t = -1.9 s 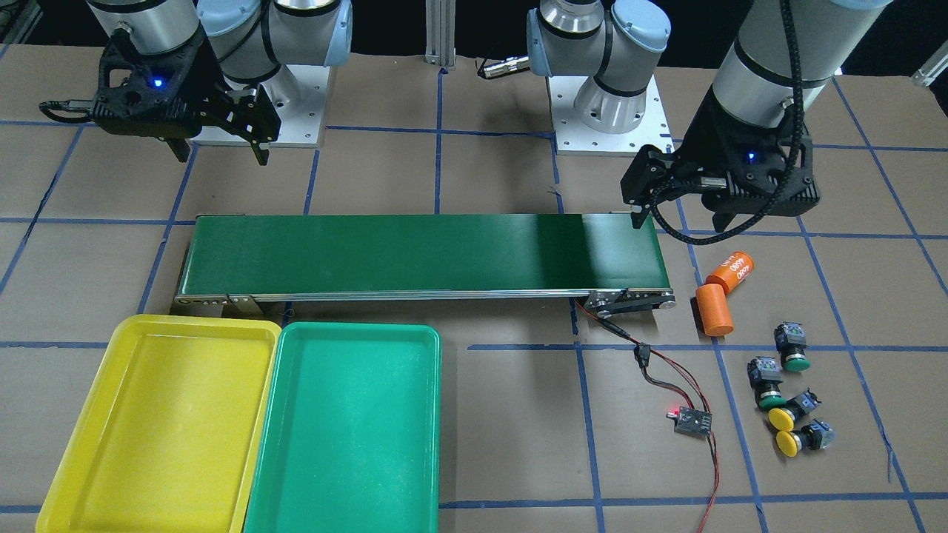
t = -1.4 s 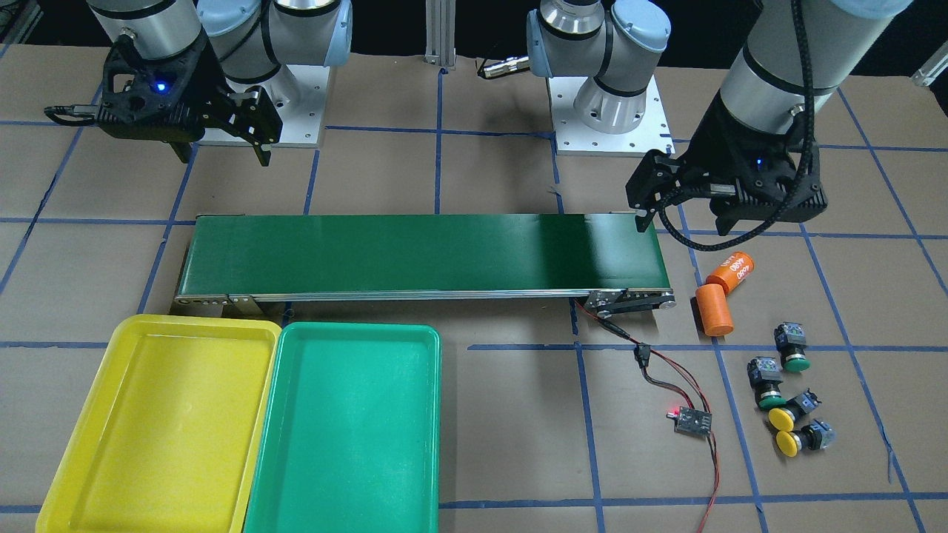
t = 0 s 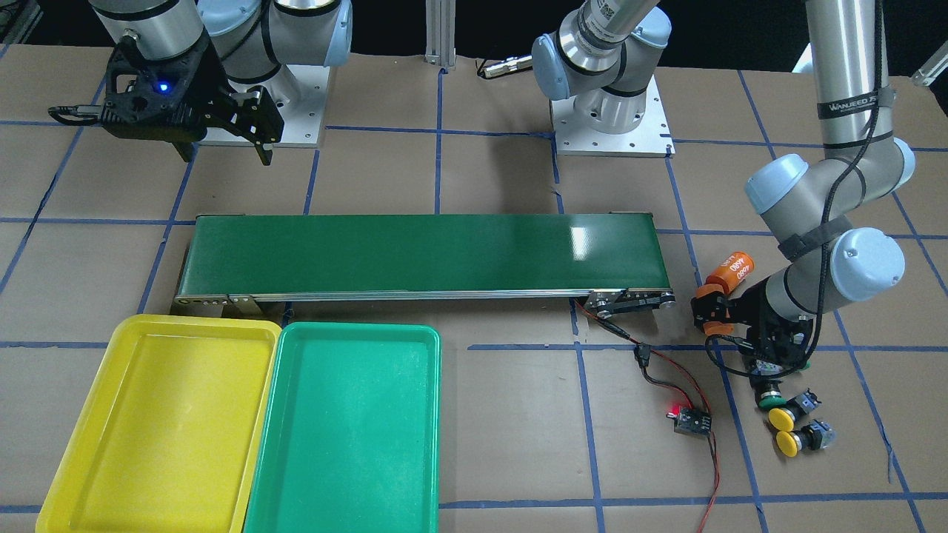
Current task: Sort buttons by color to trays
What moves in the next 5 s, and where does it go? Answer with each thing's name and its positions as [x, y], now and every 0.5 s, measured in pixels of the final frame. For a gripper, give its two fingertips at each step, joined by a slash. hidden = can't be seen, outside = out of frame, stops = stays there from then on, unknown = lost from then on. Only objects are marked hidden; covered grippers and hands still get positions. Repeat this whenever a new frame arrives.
plain orange cylinder: [714, 309] [715, 299] [715, 288] [676, 272] [625, 259] [611, 255] [596, 250] [585, 248] [575, 246] [564, 244] [553, 244]
robot's left gripper: [744, 336]/[696, 322] [731, 326]/[697, 317] [735, 302]/[709, 294] [674, 271]/[649, 252] [631, 277]/[616, 254] [612, 269]/[598, 247] [633, 275]/[596, 238] [741, 300]/[691, 266] [780, 315]/[731, 286] [750, 298]/[708, 272] [742, 287]/[707, 267]
robot's right gripper: [266, 161]/[195, 158] [265, 161]/[194, 157] [264, 161]/[193, 158] [264, 162]/[192, 158] [263, 161]/[192, 157] [261, 162]/[189, 158] [258, 159]/[186, 155] [257, 158]/[184, 154] stops

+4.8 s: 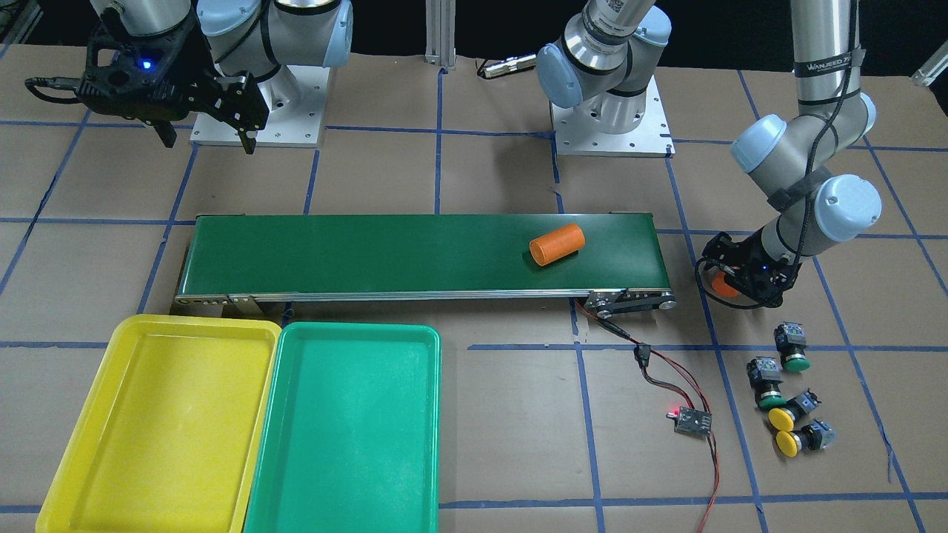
plain orange cylinder: [557, 244] [546, 244] [535, 244] [523, 244] [513, 244] [502, 244] [491, 244] [479, 245] [468, 246] [456, 246] [445, 246]
orange cylinder with white print: [730, 275] [694, 267] [658, 258] [622, 249] [599, 241] [587, 240] [577, 240] [566, 242] [556, 243] [546, 244] [535, 244]
green push button: [792, 346] [792, 346] [792, 346] [792, 346] [792, 346] [792, 346] [792, 346] [792, 344] [767, 327] [682, 274] [622, 246]
robot's left gripper: [742, 290]/[705, 267] [734, 280]/[711, 267] [688, 263]/[666, 244] [632, 259]/[614, 238] [661, 270]/[619, 235] [781, 301]/[726, 276] [837, 337]/[786, 330] [810, 349]/[766, 349] [790, 331]/[770, 331] [702, 265]/[681, 266] [629, 241]/[609, 243]
robot's right gripper: [249, 150]/[177, 144] [262, 158]/[193, 152] [265, 156]/[198, 150] [262, 141]/[193, 135] stops

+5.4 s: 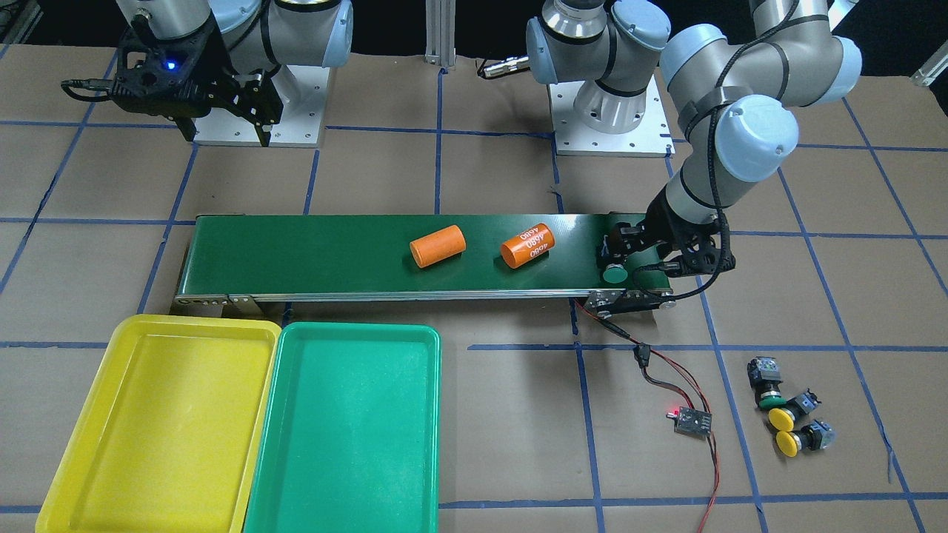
plain orange cylinder: [437, 246] [426, 246] [415, 246] [405, 246] [395, 246] [385, 246] [374, 246] [362, 246] [351, 246] [341, 246] [331, 246]
orange cylinder with white print: [527, 244] [517, 245] [507, 245] [497, 246] [486, 246] [475, 246] [464, 246] [454, 246] [443, 246] [433, 246] [423, 246]
green push button: [613, 259] [603, 259] [593, 259] [583, 259] [572, 259] [562, 259] [552, 259] [541, 259] [531, 259] [521, 259] [510, 259]
green push button: [767, 382] [767, 382] [767, 382] [760, 374] [729, 343] [698, 312] [662, 290] [624, 270] [594, 256] [584, 256] [574, 256]
robot's left gripper: [656, 257]/[618, 261] [756, 327]/[704, 335] [800, 367]/[753, 374] [789, 378]/[750, 383] [767, 375]/[747, 377] [713, 319]/[692, 322] [647, 269]/[626, 272] [623, 249]/[590, 255] [704, 283]/[654, 290] [801, 365]/[747, 361] [825, 402]/[775, 376]

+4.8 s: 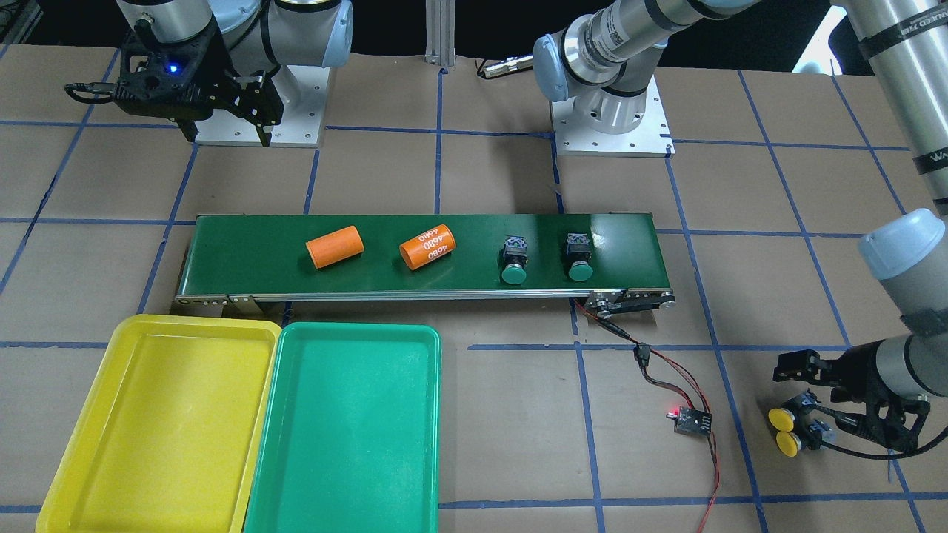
plain orange cylinder: [335, 246] [323, 246] [312, 247] [301, 247] [290, 247] [280, 247] [269, 249] [259, 251] [249, 253] [238, 253] [226, 253]
orange cylinder with white print: [427, 246] [416, 246] [405, 247] [395, 247] [384, 247] [374, 247] [364, 247] [353, 247] [343, 247] [333, 247] [321, 248]
green push button: [514, 259] [503, 260] [493, 260] [482, 261] [472, 261] [462, 261] [451, 261] [440, 261] [430, 261] [420, 261] [409, 261]
green push button: [578, 256] [568, 256] [557, 256] [547, 256] [537, 256] [527, 256] [517, 257] [507, 257] [496, 258] [485, 258] [475, 258]
yellow push button: [794, 410] [790, 408] [787, 405] [759, 378] [708, 328] [657, 278] [631, 266] [613, 264] [597, 264] [588, 264] [577, 264]
robot's left gripper: [827, 396]/[775, 376] [828, 418]/[780, 386] [808, 420]/[772, 392] [765, 359]/[749, 352] [705, 285]/[689, 283] [649, 256]/[632, 258] [628, 254]/[608, 256] [676, 259]/[626, 261] [806, 368]/[747, 359] [838, 454]/[785, 422] [817, 444]/[772, 412]
robot's right gripper: [265, 143]/[197, 138] [265, 145]/[197, 140] [266, 146]/[199, 141] [266, 152]/[197, 147] [261, 188]/[191, 183] [263, 198]/[193, 194] [268, 201]/[200, 196] [271, 201]/[205, 197] stops

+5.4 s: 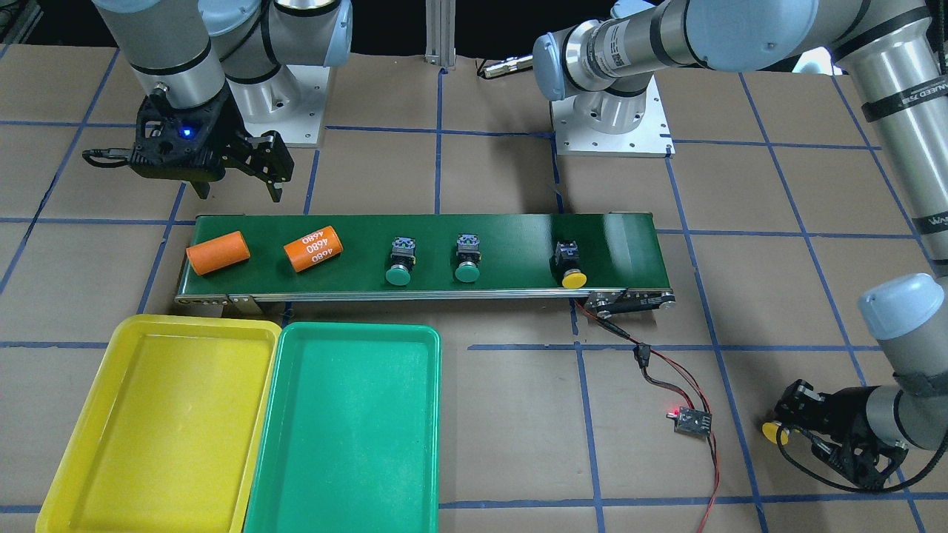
plain orange cylinder: [218, 253] [206, 253] [194, 253] [173, 264] [143, 284] [114, 305] [107, 309] stops
orange cylinder with white print: [313, 249] [301, 249] [290, 249] [278, 249] [266, 249] [253, 249] [242, 249] [231, 249] [219, 249] [209, 253] [203, 261]
green push button: [400, 261] [389, 261] [378, 261] [367, 261] [355, 261] [344, 261] [338, 261] [325, 274] [307, 315] [317, 369] [324, 372]
green push button: [467, 258] [456, 258] [445, 258] [434, 258] [423, 258] [412, 259] [402, 259] [391, 259] [381, 259] [370, 259] [357, 259]
yellow push button: [569, 264] [558, 264] [547, 264] [537, 264] [526, 264] [515, 264] [505, 264] [495, 264] [484, 265] [473, 265] [462, 265]
yellow push button: [788, 425] [730, 355] [672, 285] [635, 251] [617, 250] [598, 249] [586, 249] [576, 249] [566, 249] [555, 249] [543, 249]
robot's left gripper: [798, 422]/[776, 406] [768, 335]/[746, 329] [684, 255]/[661, 257] [629, 236]/[607, 240] [611, 232]/[590, 236] [626, 242]/[588, 250] [652, 245]/[600, 255] [673, 224]/[611, 233] [677, 207]/[613, 215] [689, 207]/[624, 218] [697, 213]/[631, 220]
robot's right gripper: [276, 198]/[210, 194] [281, 199]/[216, 195] [324, 199]/[264, 201] [355, 217]/[299, 218] [366, 237]/[314, 236] [369, 246]/[318, 244] [363, 256]/[326, 255] [350, 258]/[326, 257] [325, 309]/[298, 309] [336, 358]/[308, 358] [348, 339]/[290, 339]

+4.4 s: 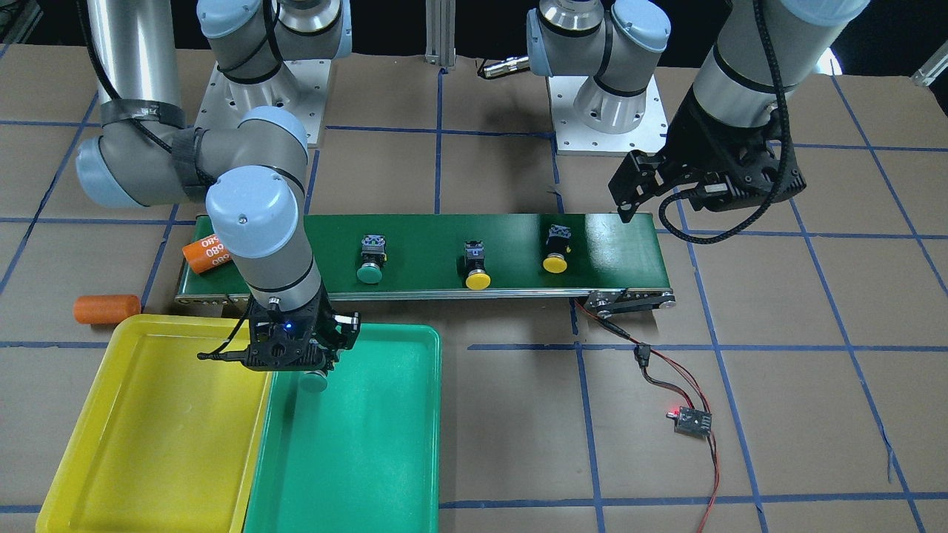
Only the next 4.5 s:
orange cylinder with white print: [210, 252] [204, 259] [193, 265] [178, 271] [164, 275] [152, 269] [142, 265] stops
green push button: [372, 259] [359, 259] [347, 259] [337, 260] [329, 265] [337, 299] [352, 334] [390, 372] [418, 400] [418, 400]
yellow push button: [476, 265] [464, 265] [451, 265] [439, 265] [426, 265] [414, 266] [402, 266] [390, 266] [379, 266] [367, 266]
yellow push button: [557, 249] [545, 249] [533, 249] [521, 250] [509, 250] [498, 250] [487, 250] [476, 250] [465, 250] [453, 250]
robot's left gripper: [689, 206]/[624, 216] [695, 212]/[629, 220] [703, 214]/[636, 222] [703, 220]/[637, 230] [697, 217]/[631, 226] stops
robot's right gripper: [335, 354]/[307, 355] [348, 349]/[294, 350] [348, 283]/[290, 281] [358, 262]/[305, 261] [339, 264]/[314, 263] [337, 289]/[312, 289] [370, 336]/[344, 338] [398, 348]/[354, 356] [375, 294]/[318, 298] [373, 268]/[319, 268]

